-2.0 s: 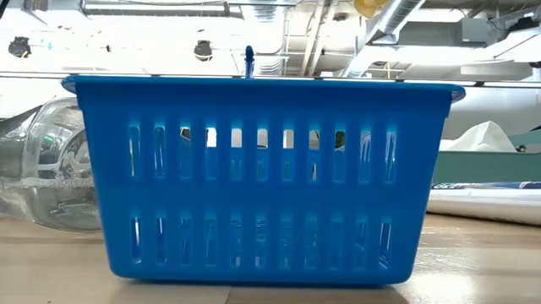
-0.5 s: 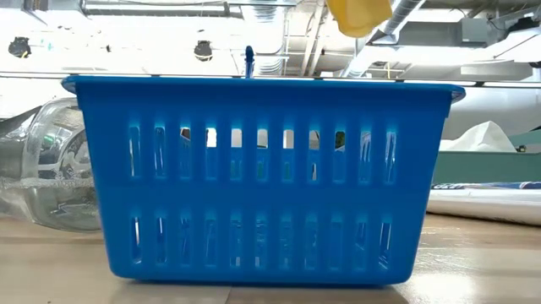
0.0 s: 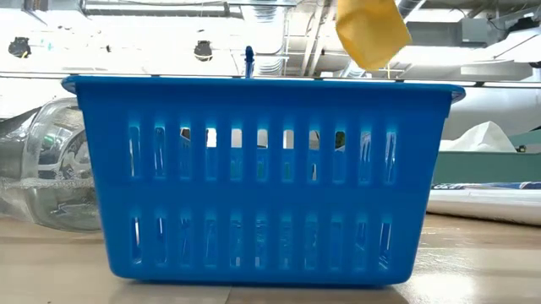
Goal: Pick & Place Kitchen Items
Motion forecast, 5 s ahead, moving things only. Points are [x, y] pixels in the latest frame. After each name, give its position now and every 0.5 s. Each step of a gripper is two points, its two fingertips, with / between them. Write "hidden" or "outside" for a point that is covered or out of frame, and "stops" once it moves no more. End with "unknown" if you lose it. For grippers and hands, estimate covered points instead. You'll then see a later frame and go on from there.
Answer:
yellow cloth: [371, 28] [422, 49] [437, 67] [455, 92] [480, 127] [473, 149] [478, 155] stops
right gripper: outside [409, 25]/[414, 23] [419, 47]/[424, 45] [435, 77]/[441, 75] [462, 117]/[467, 115] [455, 145]/[462, 145] [465, 154]/[473, 154] [462, 153]/[474, 154] [459, 153]/[475, 154] [452, 151]/[476, 153] [443, 144]/[466, 147]

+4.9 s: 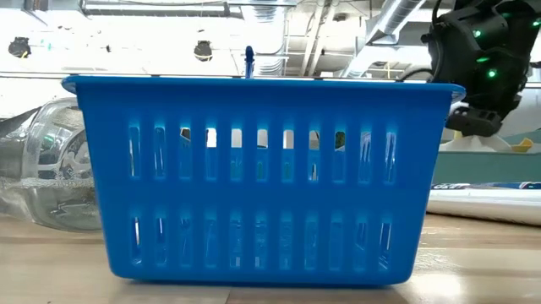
right gripper: [445, 147]/[468, 150] [437, 130]/[457, 136] [432, 108]/[448, 116] [432, 90]/[447, 97] [443, 97]/[457, 101] [468, 120]/[480, 117] [494, 139]/[502, 139] [520, 158]/[524, 160] [539, 173]/[539, 177] outside outside

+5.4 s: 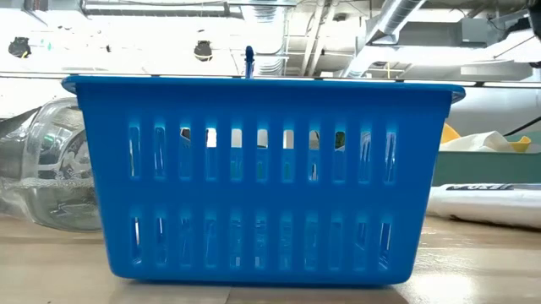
white plastic restorer bottle: [495, 205] [495, 205] [495, 205] [495, 205] [495, 205] [491, 159] [450, 44] [402, 15] [355, 11] [308, 8] [283, 1]
right gripper: outside outside outside outside outside outside [493, 81]/[516, 42] [449, 70]/[465, 43] [395, 55]/[402, 45] [341, 41]/[338, 46] [312, 21]/[307, 28]

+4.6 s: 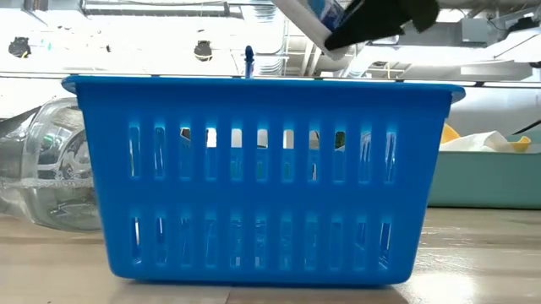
white plastic restorer bottle: [298, 7] [279, 0] [281, 0] [281, 0] [281, 0] [281, 0] [282, 0] [283, 0] [284, 0] [282, 2] [257, 11]
right gripper: [330, 38]/[325, 46] [308, 17]/[303, 24] [313, 8]/[309, 14] [309, 16]/[303, 23] [308, 16]/[303, 22] [308, 15]/[303, 21] [308, 13]/[303, 20] [311, 10]/[305, 17] [313, 7]/[307, 14] outside outside

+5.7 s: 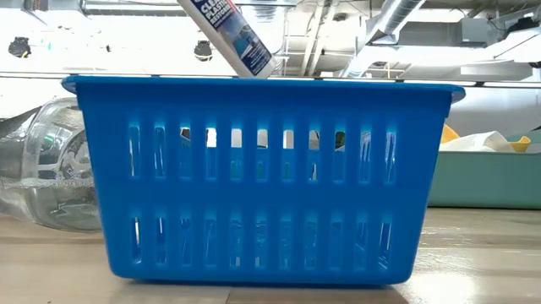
white plastic restorer bottle: [223, 24] [225, 25] [227, 27] [238, 32] [262, 43] [285, 55] [304, 61] [313, 65] [308, 72] [303, 89] [297, 114]
left gripper: outside outside outside outside outside [287, 10]/[276, 16] [299, 13]/[288, 20] [310, 18]/[299, 25] [306, 25]/[296, 31] [301, 43]/[291, 49] [295, 69]/[285, 74]

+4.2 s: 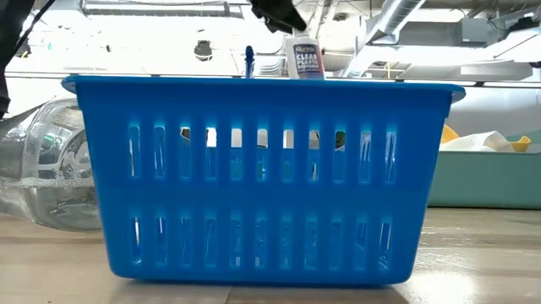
white plastic restorer bottle: [306, 74] [300, 99] [295, 124] [289, 144] [287, 147] [287, 148] [289, 149] [292, 150] [292, 150] [297, 155] [299, 159]
left gripper: [305, 28]/[294, 34] [299, 54]/[288, 59] [292, 80]/[283, 84] [286, 101]/[277, 105] [284, 104]/[275, 107] [285, 106]/[276, 109] [287, 108]/[278, 111] [289, 109]/[280, 113] [291, 108]/[279, 113] [295, 105]/[277, 112] [297, 103]/[276, 111]

